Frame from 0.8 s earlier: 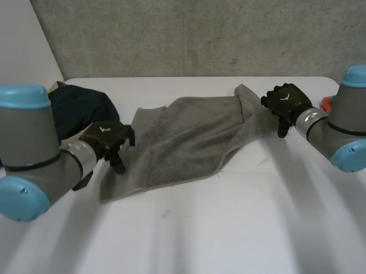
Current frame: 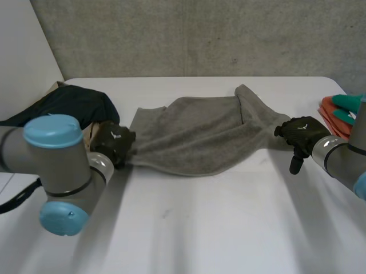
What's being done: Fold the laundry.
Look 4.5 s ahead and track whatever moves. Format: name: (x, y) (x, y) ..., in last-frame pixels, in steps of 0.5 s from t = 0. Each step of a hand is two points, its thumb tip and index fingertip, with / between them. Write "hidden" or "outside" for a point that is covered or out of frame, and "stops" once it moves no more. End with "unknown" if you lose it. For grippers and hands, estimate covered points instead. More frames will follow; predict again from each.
gray towel: (203, 135) (200, 136) (197, 138) (195, 135) (193, 133) (191, 131) (207, 151) (214, 146) (212, 69) (208, 140)
left robot hand: (122, 166)/(129, 152) (118, 151)/(125, 137) (114, 136)/(120, 122) (117, 127)/(123, 114) (121, 119)/(125, 107) (124, 110)/(128, 99) (124, 154)/(128, 144) (124, 120)/(129, 109) (104, 65)/(107, 56) (110, 172)/(115, 164)
right robot hand: (294, 172)/(276, 135) (290, 167)/(275, 136) (286, 163)/(274, 138) (274, 169)/(266, 144) (262, 176)/(257, 150) (249, 182)/(249, 156) (296, 185)/(279, 164) (317, 120)/(304, 109) (319, 71)/(312, 57) (316, 163)/(312, 156)

